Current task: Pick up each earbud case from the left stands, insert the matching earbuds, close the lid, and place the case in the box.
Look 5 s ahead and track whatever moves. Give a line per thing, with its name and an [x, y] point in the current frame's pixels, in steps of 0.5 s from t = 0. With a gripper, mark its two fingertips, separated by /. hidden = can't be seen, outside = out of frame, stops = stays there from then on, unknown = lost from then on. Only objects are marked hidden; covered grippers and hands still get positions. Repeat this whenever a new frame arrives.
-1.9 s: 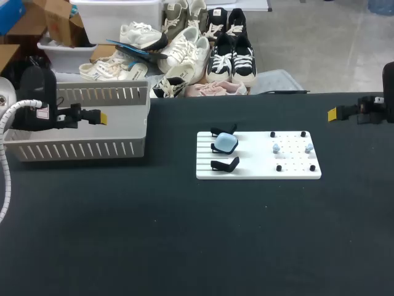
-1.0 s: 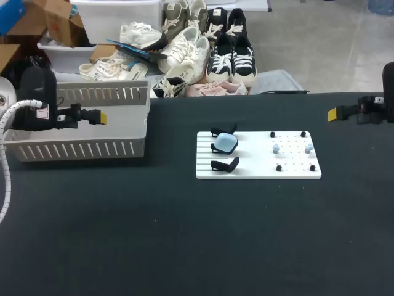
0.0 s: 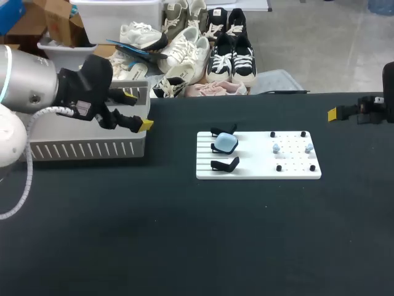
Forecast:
robot's left gripper: [135, 102]/[149, 125] [163, 100]/[166, 130] [178, 108]/[180, 137] [195, 116]/[198, 143] [206, 122]/[208, 148] [212, 127]/[214, 151] [219, 132]/[222, 155] [221, 133]/[224, 155] [222, 134]/[225, 154] [222, 136]/[225, 152] [223, 138]/[225, 151]

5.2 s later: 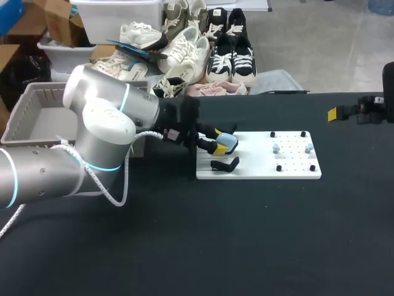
light blue earbud case: [226, 142] [226, 142] [225, 141] [225, 140] [225, 131] [232, 126] [245, 118] [257, 117] [265, 120] [267, 122] [267, 123]
robot's left gripper: [224, 139]/[225, 150] [224, 141]/[226, 151] [223, 142]/[225, 149] [223, 141]/[224, 148] [223, 133]/[224, 139] [231, 128]/[232, 134] [244, 118]/[245, 125] [259, 116]/[260, 123] [263, 120]/[265, 128] [265, 126]/[266, 133] [264, 127]/[265, 135]
robot's right gripper: [330, 117]/[357, 119] [330, 117]/[357, 119] [330, 117]/[357, 119] [330, 117]/[357, 119] [330, 117]/[357, 119] [330, 117]/[357, 119] [305, 126]/[331, 124] [280, 128]/[304, 124] [276, 125]/[298, 122] [279, 120]/[300, 117] [293, 118]/[316, 115]

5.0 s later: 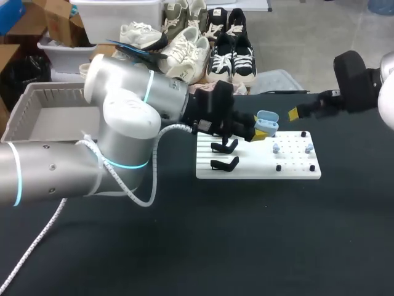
light blue earbud case: [267, 123] [259, 121] [254, 122] stops
robot's left gripper: [264, 127]/[265, 135] [260, 123]/[261, 131] [254, 126]/[255, 134] stops
robot's right gripper: [293, 118]/[316, 115] [304, 130]/[331, 130] [306, 132]/[334, 132] [314, 137]/[343, 135] [319, 148]/[348, 137] [314, 156]/[342, 140] [307, 154]/[335, 136] [297, 152]/[327, 139] [297, 154]/[325, 142] [302, 155]/[323, 145] [306, 153]/[321, 146]

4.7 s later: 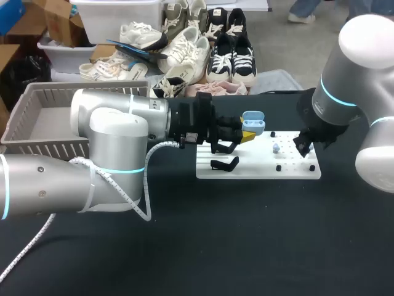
robot's right gripper: [305, 153]/[322, 145] [306, 152]/[320, 146] [305, 152]/[317, 146] [308, 150]/[315, 147] [309, 150]/[314, 147] [311, 144]/[316, 142] [314, 145]/[319, 142] [316, 146]/[321, 144] [326, 154]/[332, 155] [322, 150]/[328, 153] [296, 114]/[302, 117]

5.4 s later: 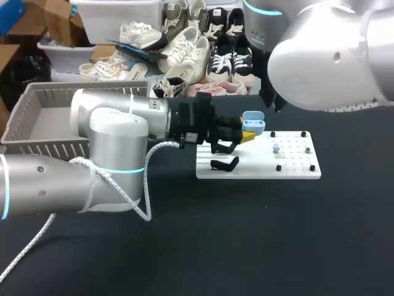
robot's right gripper: [272, 107]/[277, 110] [254, 110]/[260, 112] [253, 115]/[259, 118] [254, 117]/[259, 120] [254, 117]/[259, 120] [254, 120]/[259, 123] [256, 118]/[261, 121] [257, 119]/[263, 121] [257, 120]/[263, 123] [257, 118]/[262, 121] [255, 120]/[260, 123]

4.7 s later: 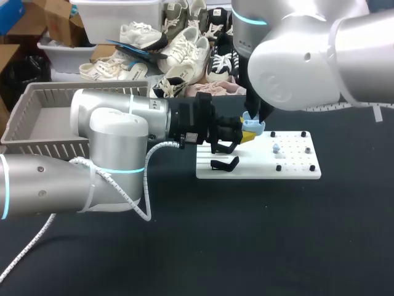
robot's right gripper: [256, 118]/[261, 121] [255, 122]/[260, 125] [255, 122]/[260, 125] [254, 121]/[261, 125] [257, 121]/[263, 124] [259, 119]/[265, 123] [258, 115]/[266, 120] [257, 126]/[266, 131] [260, 129]/[269, 134] [262, 114]/[270, 119] [281, 119]/[294, 124]

